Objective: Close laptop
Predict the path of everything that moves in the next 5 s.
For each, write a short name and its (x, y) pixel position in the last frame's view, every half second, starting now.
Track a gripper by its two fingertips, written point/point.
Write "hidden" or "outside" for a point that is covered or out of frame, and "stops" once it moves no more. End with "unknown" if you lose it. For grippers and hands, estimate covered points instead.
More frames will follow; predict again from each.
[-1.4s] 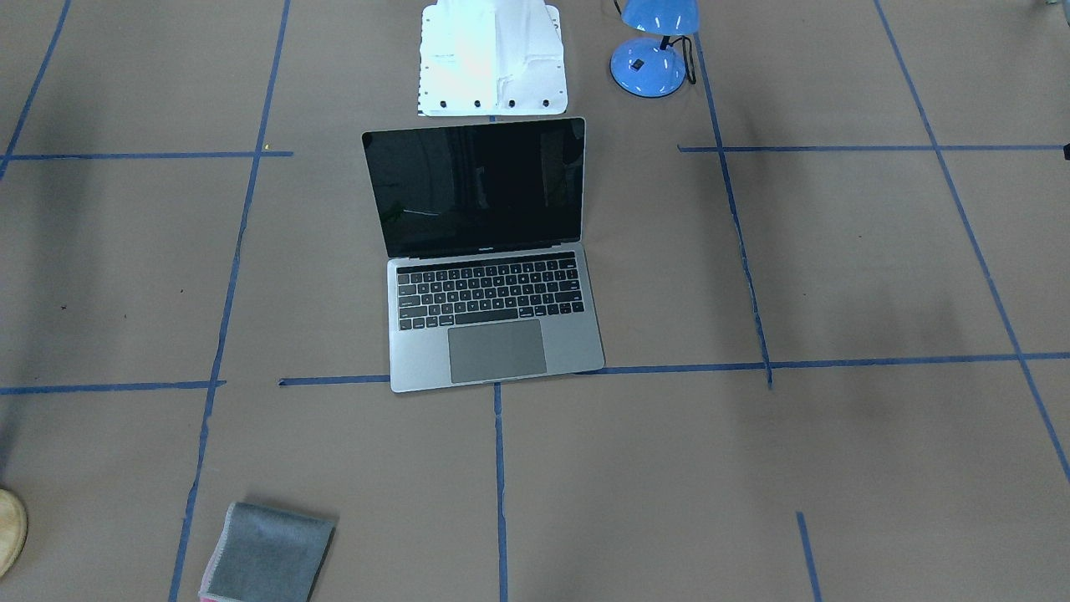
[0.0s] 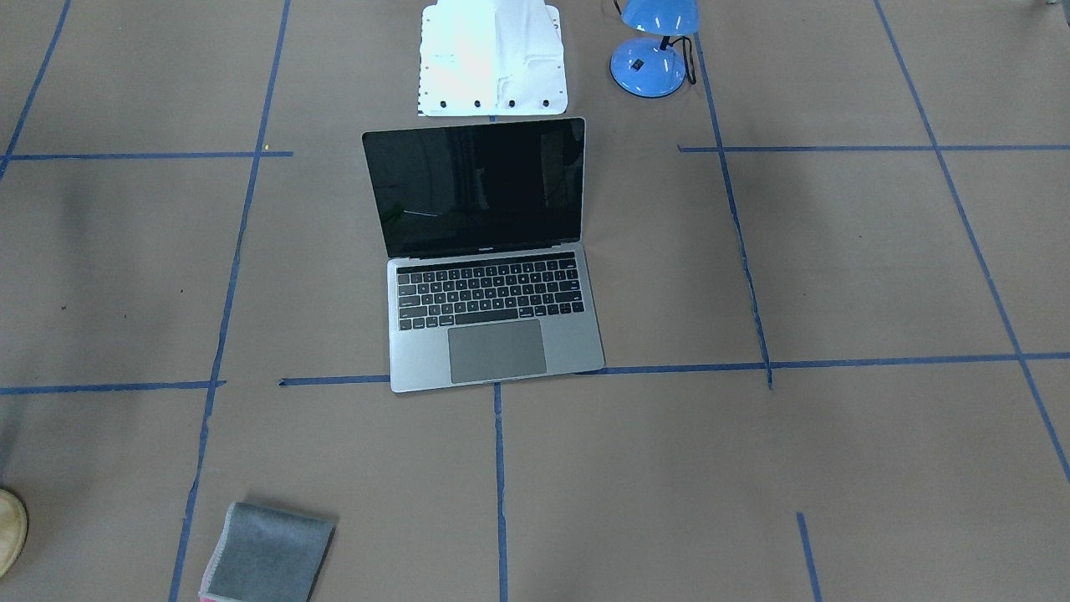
robot's left gripper: outside (1060, 248)/(992, 228) (894, 244)/(842, 220) (734, 208)/(693, 177) (648, 173)/(632, 158) (601, 144)/(600, 143) (573, 122)/(573, 122) (569, 112)/(569, 112) (571, 115)/(571, 115) (572, 126)/(571, 126) (576, 133)/(576, 133)
robot's right gripper: outside (100, 211)/(34, 233) (228, 191)/(175, 213) (284, 159)/(246, 181) (296, 136)/(283, 144) (318, 125)/(318, 125) (347, 128)/(347, 128) (355, 130)/(355, 130) (353, 144)/(353, 144) (364, 150)/(364, 150) (357, 154)/(357, 154)

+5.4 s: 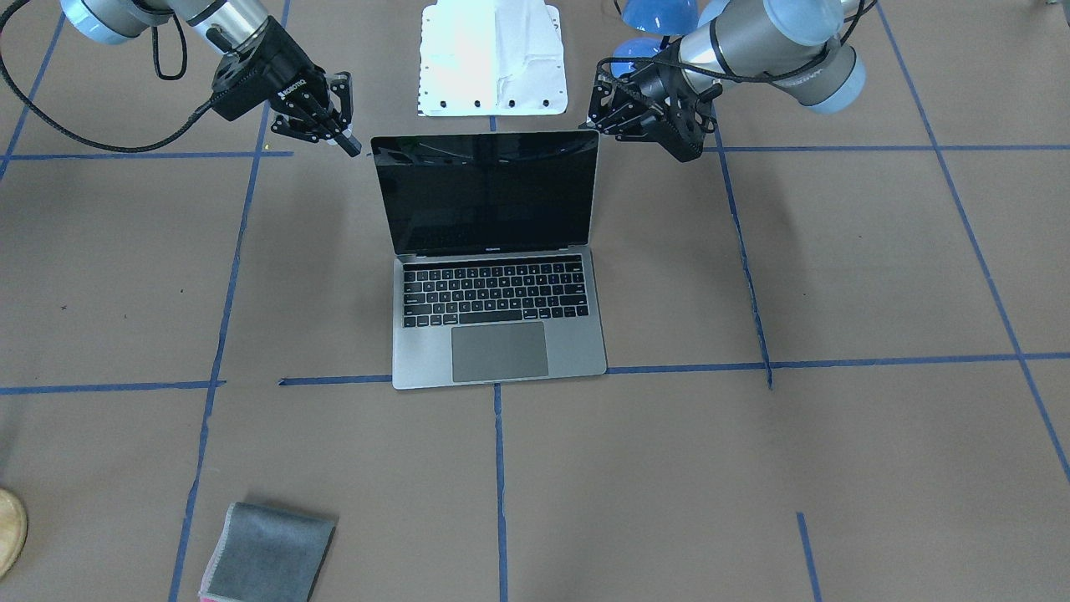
silver laptop: (492, 256) (492, 260) (492, 267) (493, 280) (495, 294) (496, 308) stops
robot's left gripper: (578, 135)/(577, 135) (580, 137)/(580, 137) (590, 154)/(590, 154) (589, 174)/(589, 174) (589, 211)/(589, 210) (596, 247)/(595, 246) (596, 290)/(595, 290) (603, 335)/(603, 335) (607, 339)/(606, 339) (706, 353)/(670, 351) (891, 320)/(824, 309)
robot's right gripper: (353, 151)/(353, 151) (377, 133)/(377, 133) (383, 141)/(383, 141) (386, 166)/(386, 166) (389, 206)/(389, 206) (388, 251)/(388, 251) (397, 298)/(397, 298) (396, 346)/(396, 346) (390, 356)/(390, 356) (309, 364)/(276, 363) (128, 350)/(50, 357)

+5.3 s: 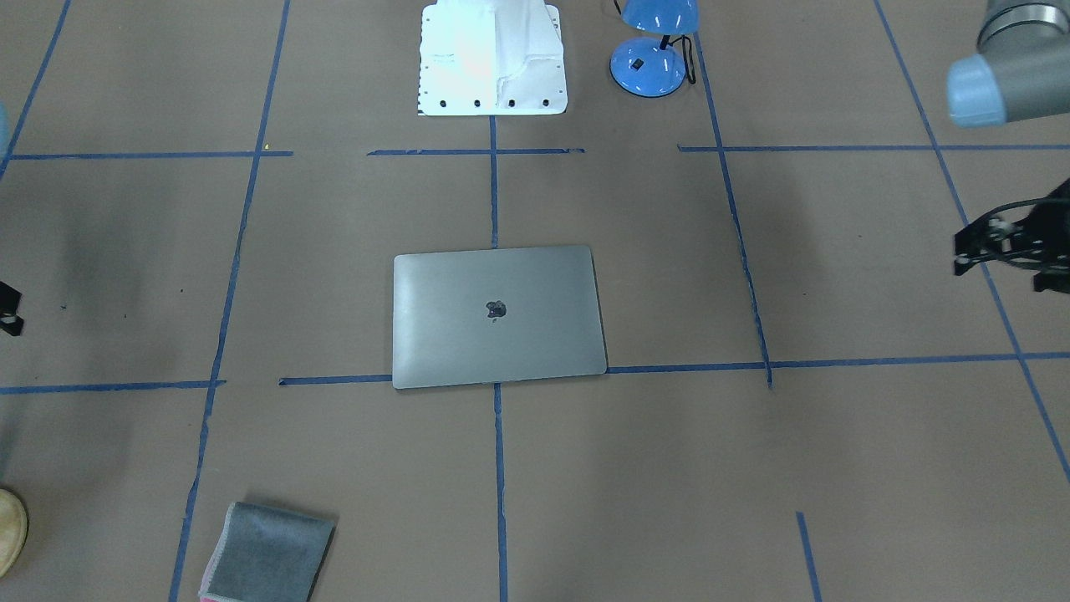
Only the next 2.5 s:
robot's left gripper: (1027, 285)/(955, 270) outside/(1068, 192) outside/(1063, 172) stops

